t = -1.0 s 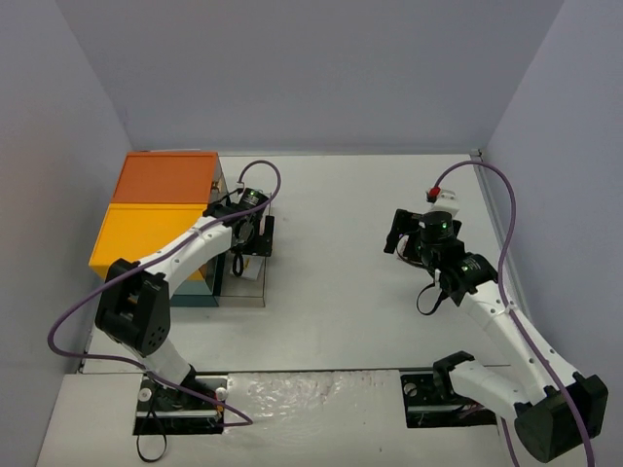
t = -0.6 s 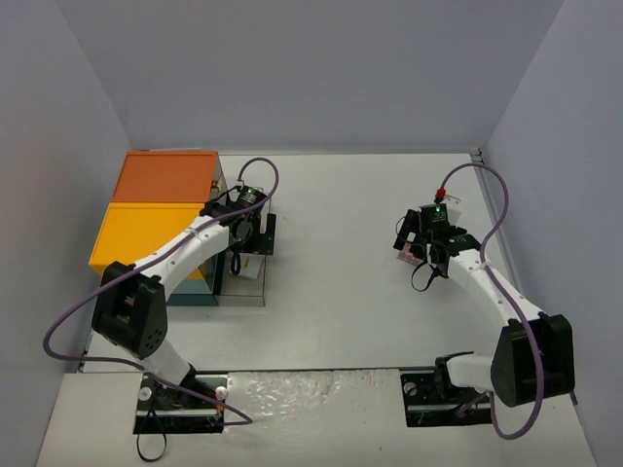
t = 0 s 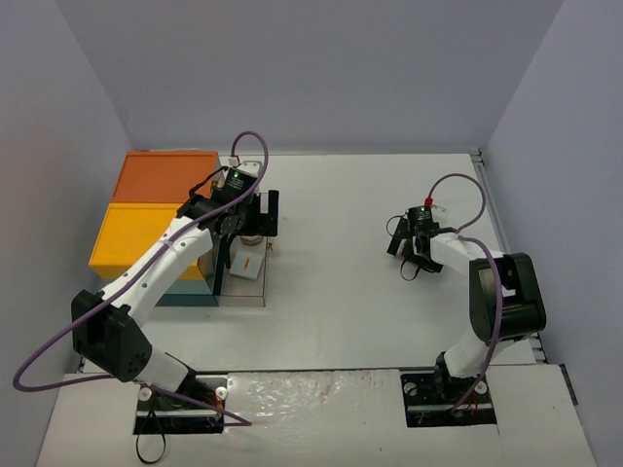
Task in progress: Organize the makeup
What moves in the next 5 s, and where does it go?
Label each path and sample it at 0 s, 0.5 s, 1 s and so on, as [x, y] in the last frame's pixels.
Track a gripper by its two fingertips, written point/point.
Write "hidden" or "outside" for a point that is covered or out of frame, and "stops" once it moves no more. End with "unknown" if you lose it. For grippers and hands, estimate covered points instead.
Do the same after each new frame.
pink eyeshadow palette: [410, 252] [400, 251] [332, 253] [289, 246] [288, 244] [288, 244] [268, 241] [246, 254] [249, 253] [251, 253] [254, 252]
robot's left gripper: [234, 226]/[271, 228] [231, 231]/[268, 235] [244, 231]/[280, 235] [262, 232]/[288, 233] [277, 238]/[292, 237] [290, 239]/[295, 238] [264, 237]/[268, 237] [246, 247]/[251, 246] [250, 249]/[254, 248] [237, 255]/[257, 251] [237, 229]/[266, 224]
robot's right gripper: [397, 254]/[428, 266] [398, 246]/[420, 254] [318, 259]/[338, 247] [282, 249]/[298, 228] [284, 247]/[300, 226] [286, 250]/[302, 229] [299, 259]/[323, 230] [328, 255]/[358, 233] [330, 258]/[359, 237] [328, 260]/[358, 238] [326, 262]/[354, 240]

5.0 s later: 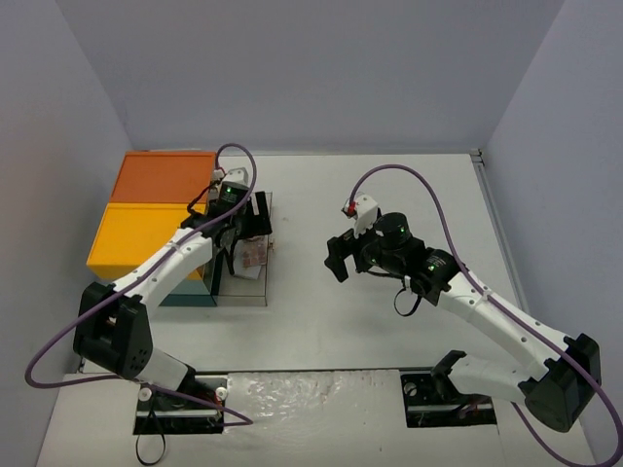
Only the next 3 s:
clear organizer drawer: [245, 250] [244, 250] [231, 250] [197, 250] stops
robot's left gripper: [237, 229]/[266, 224] [278, 226]/[307, 226] [258, 237]/[289, 238] [227, 237]/[258, 237] [234, 190]/[269, 191] [149, 172]/[200, 169] [72, 237]/[129, 224]
robot's right gripper: [326, 262]/[354, 240] [331, 253]/[363, 233] [338, 253]/[371, 235] [336, 255]/[368, 237] [343, 245]/[377, 228] [391, 207]/[437, 198] [432, 188]/[486, 187]

